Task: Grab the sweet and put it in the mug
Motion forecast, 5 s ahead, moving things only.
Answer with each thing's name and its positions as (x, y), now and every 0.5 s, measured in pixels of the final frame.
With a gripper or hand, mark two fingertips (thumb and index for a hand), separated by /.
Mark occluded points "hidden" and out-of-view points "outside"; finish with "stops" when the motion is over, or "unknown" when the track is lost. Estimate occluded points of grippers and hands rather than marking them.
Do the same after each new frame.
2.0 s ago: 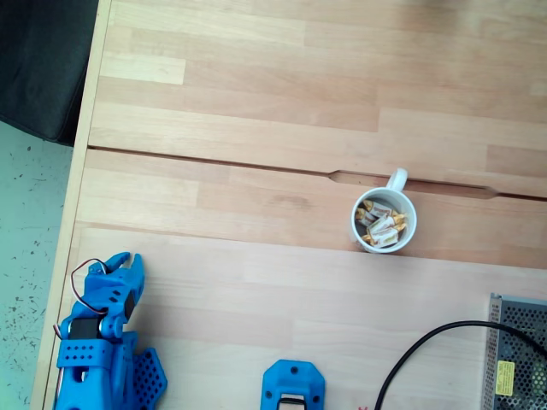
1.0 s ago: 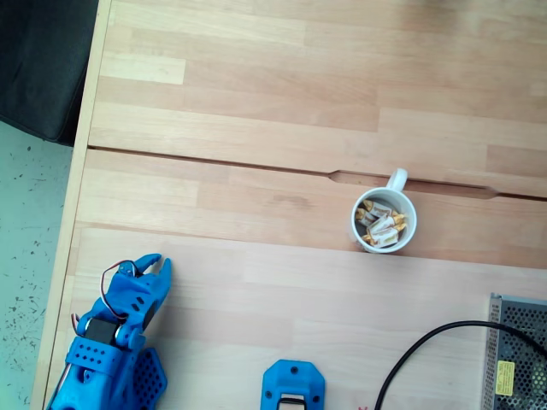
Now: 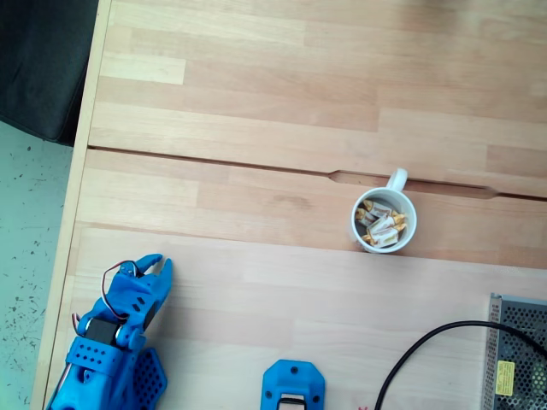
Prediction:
white mug: (384, 218) (384, 218) (382, 220) (371, 231) (361, 242) (345, 214) (338, 193) stops
white and gold wrapped sweet: (385, 224) (385, 224) (373, 231) (312, 269) (250, 306) (194, 340) (175, 351) stops
white and gold wrapped sweet: (380, 210) (380, 210) (370, 212) (318, 220) (265, 227) (239, 223) (235, 219) hidden hidden hidden hidden
white and gold wrapped sweet: (385, 237) (385, 237) (373, 240) (316, 258) (258, 276) (234, 284) (234, 276) hidden hidden hidden hidden
white and gold wrapped sweet: (370, 220) (370, 220) (364, 224) (334, 243) (304, 262) (291, 270) hidden hidden hidden hidden hidden
white and gold wrapped sweet: (385, 241) (385, 241) (378, 245) (343, 265) (309, 284) (295, 292) hidden hidden hidden hidden hidden
human hand: outside outside (418, 291)/(388, 277) (384, 282)/(380, 263) (350, 273)/(372, 249) (359, 231)/(327, 216) (308, 212)/(253, 203) (279, 227)/(255, 223) outside outside outside
gripper: (168, 259)/(165, 257) (168, 259)/(164, 257) (168, 259)/(164, 257) (168, 260)/(164, 258) (168, 260)/(164, 258) (168, 260)/(164, 258) (168, 260)/(164, 258) (168, 260)/(164, 258) (161, 236)/(157, 234) (140, 280)/(137, 276) (135, 289)/(132, 286)

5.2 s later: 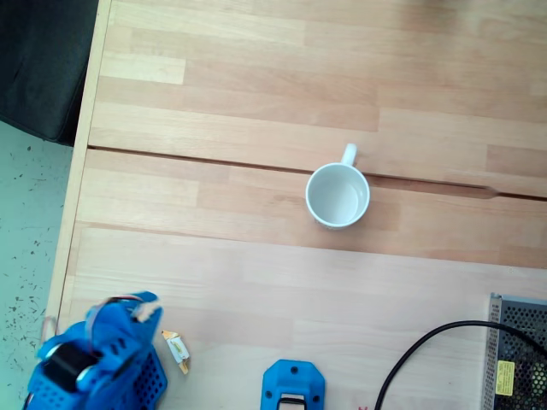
gripper: (157, 300)/(155, 296) (182, 326)/(181, 322) (177, 332)/(175, 328) (179, 330)/(175, 328) (179, 330)/(175, 328) (179, 335)/(175, 333) (178, 336)/(174, 334) (192, 327)/(188, 324) (190, 329)/(186, 326) (180, 336)/(177, 334) (179, 337)/(172, 332)

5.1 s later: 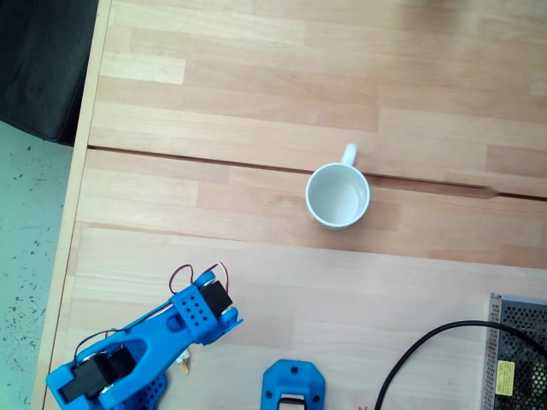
white and gold wrapped sweet: (176, 351) (176, 351) (176, 351) (176, 351) (176, 351) (179, 351) (180, 351) (179, 351) (189, 350) (204, 349) (216, 354)
gripper: (179, 337)/(168, 329) (175, 340)/(161, 327) (167, 346)/(155, 330) (161, 351)/(150, 334) (176, 345)/(168, 328) (177, 345)/(170, 327) (212, 317)/(203, 300) (155, 353)/(147, 335) (171, 343)/(164, 325) (178, 338)/(171, 320) (197, 324)/(189, 307)

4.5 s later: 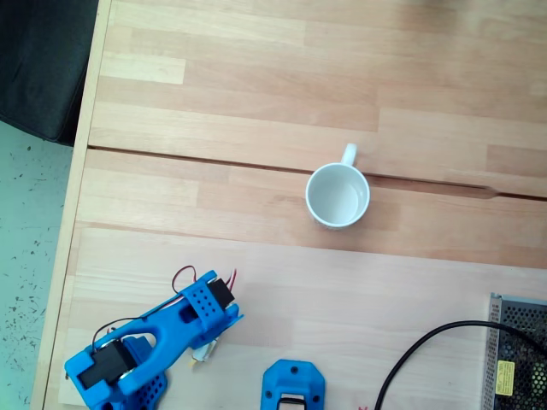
white and gold wrapped sweet: (204, 349) (216, 354) (221, 356) (221, 356) (221, 356) (221, 356) hidden (221, 356) (223, 360) (223, 360) (230, 366)
gripper: (178, 338)/(171, 320) (197, 324)/(189, 307) (191, 314)/(176, 301) (192, 323)/(177, 310) (212, 342)/(199, 327) (221, 359)/(209, 343) (245, 357)/(233, 340) (230, 358)/(218, 341) (240, 367)/(230, 350) (238, 367)/(229, 351) (238, 367)/(234, 361)

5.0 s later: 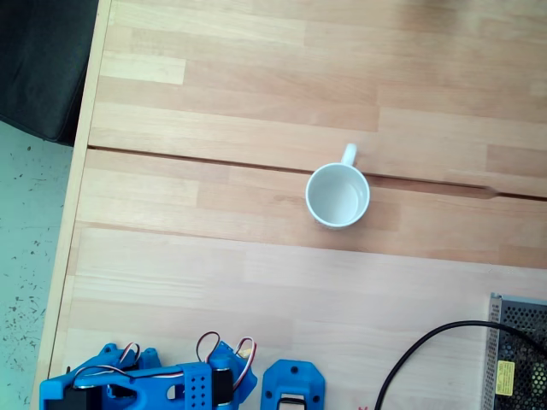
white and gold wrapped sweet: (230, 366) (232, 335) (273, 288) (315, 252) (346, 225) (330, 200) (328, 193) (335, 199) (344, 196) stops
gripper: (238, 367)/(234, 361) (235, 334)/(231, 328) (277, 282)/(274, 275) (324, 251)/(320, 244) (358, 226)/(354, 219) (331, 188)/(327, 182) (331, 189)/(327, 183) (347, 209)/(341, 197) (347, 209)/(340, 197) (271, 200)/(269, 196) (181, 250)/(178, 248)

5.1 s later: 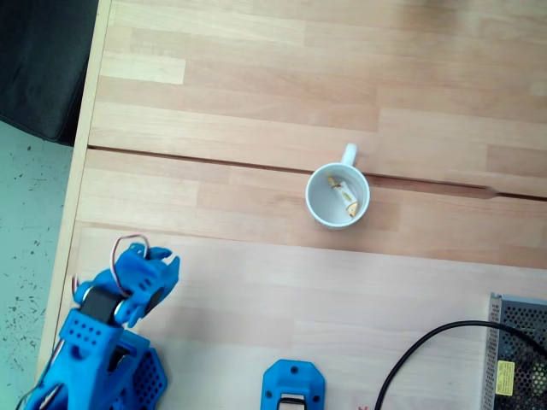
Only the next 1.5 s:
gripper: (175, 254)/(172, 252) (176, 258)/(174, 256) (170, 282)/(168, 280) (170, 284)/(167, 282)

